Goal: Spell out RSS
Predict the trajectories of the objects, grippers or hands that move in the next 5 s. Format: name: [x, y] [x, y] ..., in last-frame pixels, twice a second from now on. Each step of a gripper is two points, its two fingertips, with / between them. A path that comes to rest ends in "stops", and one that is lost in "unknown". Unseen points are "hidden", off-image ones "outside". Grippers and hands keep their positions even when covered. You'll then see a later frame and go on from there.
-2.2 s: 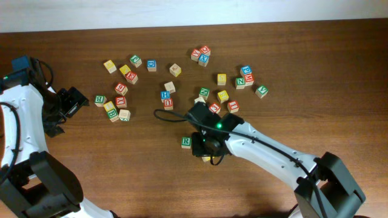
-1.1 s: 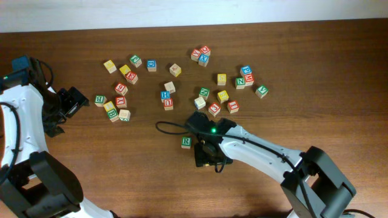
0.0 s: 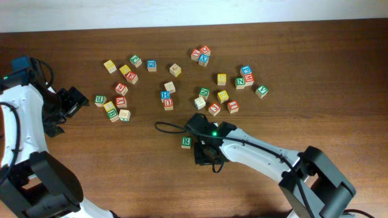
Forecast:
robot's right gripper: [204, 159]/[210, 158] [209, 137]/[214, 137] [201, 141]/[206, 141] [200, 141]/[205, 140] [200, 141]/[205, 141] [200, 143]/[206, 143] [198, 145]/[208, 144] [198, 143]/[210, 142] [222, 139]/[222, 139] [219, 144]/[219, 144] [215, 161]/[216, 161]

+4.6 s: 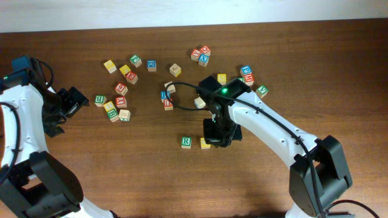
robot's right gripper: [216, 147]/[216, 147] [215, 162]/[215, 162] [216, 165]/[218, 165] [217, 164]/[222, 164] [203, 162]/[234, 163] [195, 151]/[224, 151] [185, 134]/[213, 130] [182, 130]/[209, 125] [184, 108]/[212, 101] [191, 103]/[219, 95] [195, 61]/[223, 60]

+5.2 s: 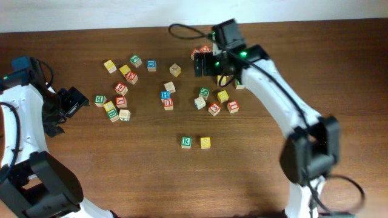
yellow S block: [222, 79] [222, 79] hidden hidden hidden hidden hidden hidden hidden [240, 103] [222, 130]
robot's right gripper: [195, 68]/[222, 67] [207, 70]/[228, 69] [210, 78]/[227, 77] [213, 82]/[229, 82] [216, 81]/[227, 81] [216, 82]/[223, 81] [217, 81]/[224, 81] [218, 80]/[223, 80] [224, 82]/[227, 81] [240, 103]/[244, 103] [217, 137]/[220, 136]

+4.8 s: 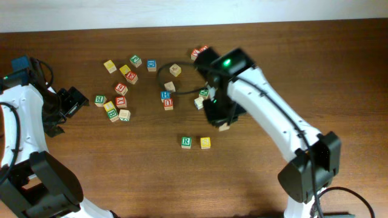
yellow S block: [224, 125] [218, 140] [217, 145] [220, 143] [220, 142] [218, 142] stops
robot's right gripper: [219, 127]/[222, 126] [213, 148]/[216, 147] [213, 142]/[216, 142] [220, 143]/[224, 143] [217, 142]/[221, 142] [215, 142]/[218, 142] [210, 143]/[219, 143] stops

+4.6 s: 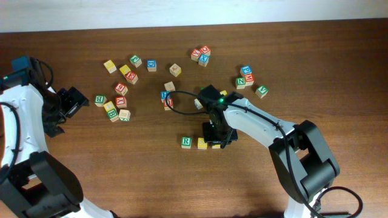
robot's left gripper: [65, 129]/[87, 107] [65, 129]/[87, 107] [65, 129]/[87, 107] [65, 129]/[87, 107] [65, 129]/[87, 107] [65, 129]/[87, 107] [68, 127]/[89, 104] [127, 120]/[139, 115] [158, 141]/[158, 141] [167, 141]/[167, 141] [167, 144]/[167, 144]
robot's right gripper: [211, 144]/[218, 144] [211, 144]/[217, 144] [211, 144]/[218, 144] [214, 138]/[223, 137] [227, 126]/[257, 123] [285, 111]/[322, 118] [281, 117]/[316, 124] [266, 130]/[284, 135] [252, 142]/[252, 142] [249, 143]/[249, 143] [247, 140]/[247, 140]

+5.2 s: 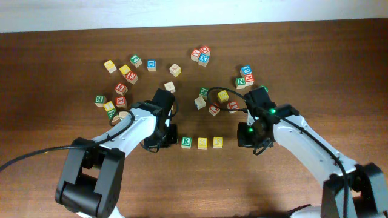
yellow S block: [218, 142] [218, 142] [218, 142] [217, 142] [215, 143] [211, 143] stops
robot's left gripper: [168, 145]/[168, 145] [170, 143]/[170, 143] [178, 144]/[178, 144] [179, 144]/[179, 144] [182, 146]/[182, 146] stops
robot's right gripper: [244, 142]/[244, 142] [236, 143]/[236, 143] [230, 144]/[230, 144] [228, 144]/[228, 144] [221, 143]/[221, 143] [218, 144]/[218, 144] [214, 146]/[214, 146] [214, 145]/[214, 145] [215, 147]/[215, 147] [217, 148]/[217, 148] [220, 140]/[220, 140]

